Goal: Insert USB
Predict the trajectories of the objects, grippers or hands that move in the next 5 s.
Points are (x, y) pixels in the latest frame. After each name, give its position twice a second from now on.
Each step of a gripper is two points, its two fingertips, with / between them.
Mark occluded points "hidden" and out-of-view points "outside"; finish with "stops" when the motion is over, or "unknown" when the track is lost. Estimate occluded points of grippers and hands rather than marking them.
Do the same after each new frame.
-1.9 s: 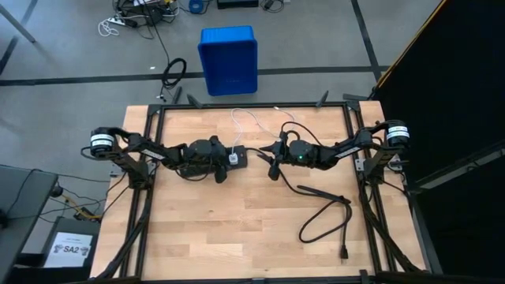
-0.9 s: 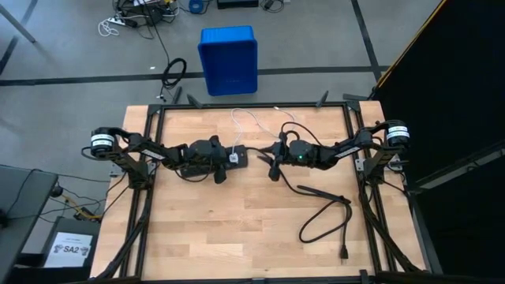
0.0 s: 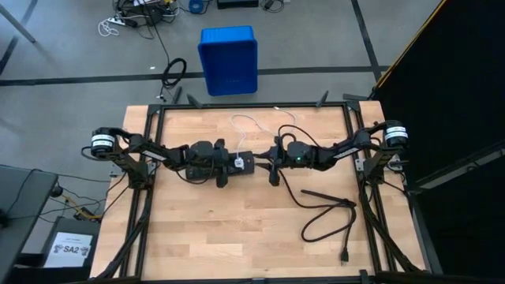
robot's left gripper: (241, 162)/(242, 168) (249, 165)/(249, 171) (249, 164)/(249, 170) (250, 163)/(250, 169) stops
robot's right gripper: (255, 164)/(256, 159) (247, 168)/(248, 162) (252, 173)/(252, 165) (253, 171)/(254, 163) stops

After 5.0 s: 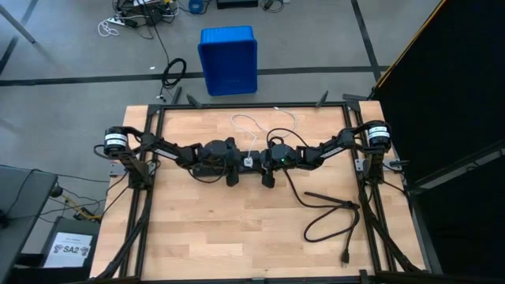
white USB cable: (264, 129) (265, 130) (264, 130) (265, 132) (265, 133) (266, 133) (266, 133) (267, 133) (270, 128) stops
robot's right gripper: (254, 170)/(256, 163) (254, 170)/(256, 162) (256, 168)/(258, 160) (249, 166)/(250, 159) (248, 167)/(249, 163) (249, 166)/(249, 166) (247, 163)/(247, 163) (247, 161)/(247, 161) (272, 147)/(272, 147) (281, 153)/(283, 150) (299, 163)/(304, 155)

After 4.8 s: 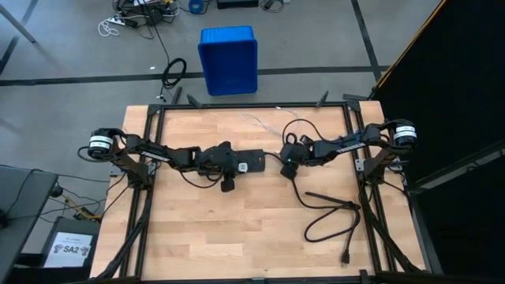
white USB charger: (242, 167) (241, 170) (241, 174) (240, 177) (240, 177) (242, 176) (246, 177) (249, 189) stops
robot's left gripper: (244, 165)/(245, 171) (251, 168)/(250, 175) (240, 170)/(239, 178) (243, 172)/(241, 180) (243, 173)/(241, 181) (243, 172)/(241, 182) (239, 166)/(237, 180) (237, 160)/(237, 174) (237, 160)/(237, 174) (227, 147)/(228, 155) (195, 146)/(195, 146)
robot's right gripper: (287, 160)/(291, 153) (283, 163)/(288, 154) (255, 177)/(252, 168) (243, 184)/(235, 176) (239, 183)/(234, 177) (240, 182)/(236, 178) (245, 184)/(242, 181) (247, 194)/(247, 188) (248, 199)/(247, 189) (254, 176)/(253, 169) (301, 155)/(301, 155)

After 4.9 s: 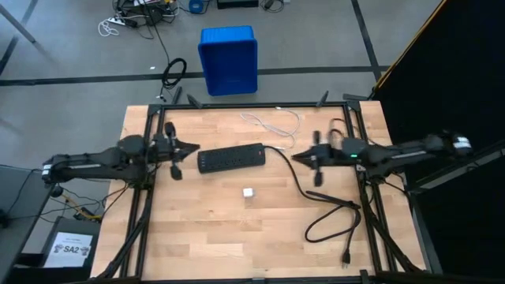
robot's left gripper: (202, 147)/(202, 147) (194, 152)/(194, 152) (197, 163)/(197, 163) stops
robot's right gripper: (290, 158)/(290, 158) (320, 155)/(320, 155) (317, 158)/(317, 158) stops

